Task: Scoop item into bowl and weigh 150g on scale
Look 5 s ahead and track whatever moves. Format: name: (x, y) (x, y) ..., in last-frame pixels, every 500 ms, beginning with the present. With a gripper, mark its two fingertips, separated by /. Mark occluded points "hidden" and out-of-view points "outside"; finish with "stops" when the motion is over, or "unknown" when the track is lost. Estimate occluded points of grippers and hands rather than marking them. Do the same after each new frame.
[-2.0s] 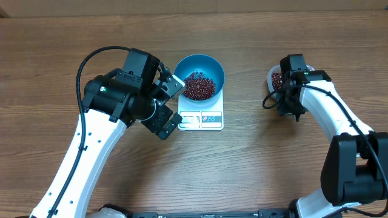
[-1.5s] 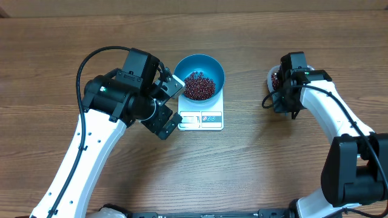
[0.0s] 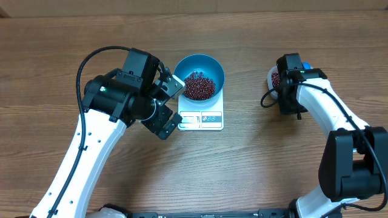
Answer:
blue plastic scoop: (298, 78) (298, 79) hidden (288, 46) (279, 39) (279, 86) (262, 104) (263, 108) (264, 112) (264, 116) (265, 121)
robot's right gripper: (299, 108)/(299, 108) (299, 111)/(299, 111) (295, 99)/(295, 99) (278, 76)/(278, 76) (261, 69)/(261, 69) (270, 113)/(270, 113) (258, 130)/(258, 130) (258, 134)/(258, 134) (257, 130)/(258, 130) (259, 140)/(259, 140) (259, 143)/(259, 143)

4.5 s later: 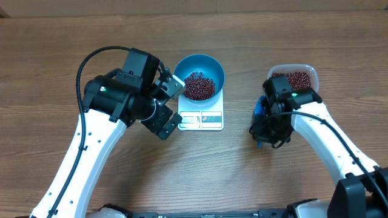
blue plastic scoop: (264, 116) (265, 121) (266, 124) (266, 124) (266, 124) (265, 123) (265, 120) (265, 117) (261, 116) (257, 96) hidden
robot's right gripper: (259, 140)/(259, 140) (259, 143)/(259, 143) (259, 147)/(260, 148) (259, 147)/(260, 147) (257, 147)/(261, 148) (258, 148)/(259, 148) (256, 141)/(258, 141) (256, 141)/(259, 141) (257, 135)/(257, 135) (255, 114)/(255, 114) (274, 96)/(274, 96)

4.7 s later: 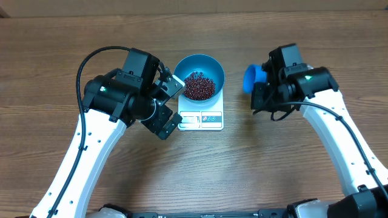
blue plastic scoop: (256, 82) hidden hidden hidden hidden hidden hidden (287, 85) (284, 84) (285, 82) (286, 80)
robot's right gripper: (255, 102)/(255, 102) (295, 92)/(295, 92) (308, 95)/(309, 95) (303, 100)/(303, 100) (300, 102)/(300, 102) (297, 105)/(297, 105) (285, 103)/(285, 103) (278, 103)/(278, 103) (274, 102)/(274, 102) (273, 100)/(273, 100) (275, 96)/(276, 96)

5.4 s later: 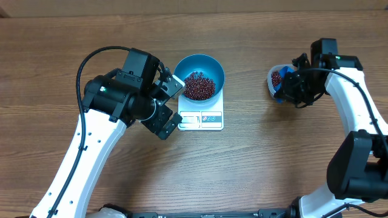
blue plastic scoop: (287, 80) (289, 79) (292, 79) (290, 77) (290, 71) (276, 59) (236, 67) (222, 72) (220, 73) (217, 74) (212, 74)
robot's right gripper: (277, 96)/(277, 96) (282, 95)/(282, 95) (293, 95)/(293, 95) (290, 93)/(290, 93) (293, 88)/(293, 88) (275, 80)/(275, 80) (240, 88)/(240, 88) (229, 92)/(229, 92) (228, 93)/(229, 93) (225, 96)/(225, 96) (222, 96)/(222, 96)

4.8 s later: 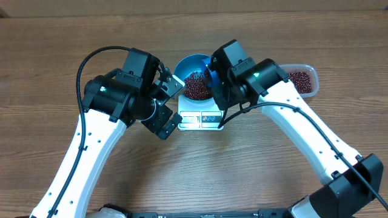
blue plastic scoop: (213, 74) (210, 72) (209, 71) (207, 69) (207, 69) (213, 64) hidden hidden hidden hidden hidden
robot's right gripper: (223, 97)/(223, 97) (222, 95)/(222, 95) (220, 92)/(220, 92) (221, 92)/(221, 91) (222, 91)/(222, 90) (228, 88)/(228, 88) (271, 85)/(271, 85) (294, 93)/(294, 93) (290, 96)/(290, 96) (290, 99)/(290, 99) (297, 97)/(297, 97)

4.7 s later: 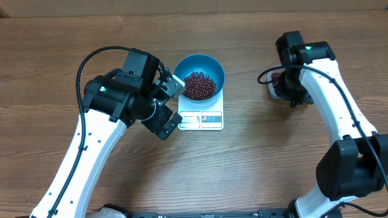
blue plastic scoop: hidden hidden hidden hidden hidden (281, 82) (283, 82) (287, 82) stops
robot's right gripper: (297, 100)/(297, 100) (297, 97)/(297, 97) (294, 98)/(294, 98) (291, 102)/(291, 102) (283, 100)/(283, 100) (275, 99)/(275, 99) (276, 98)/(276, 98) (277, 95)/(277, 96) (280, 95)/(280, 95) (281, 93)/(281, 93) (288, 91)/(288, 91)

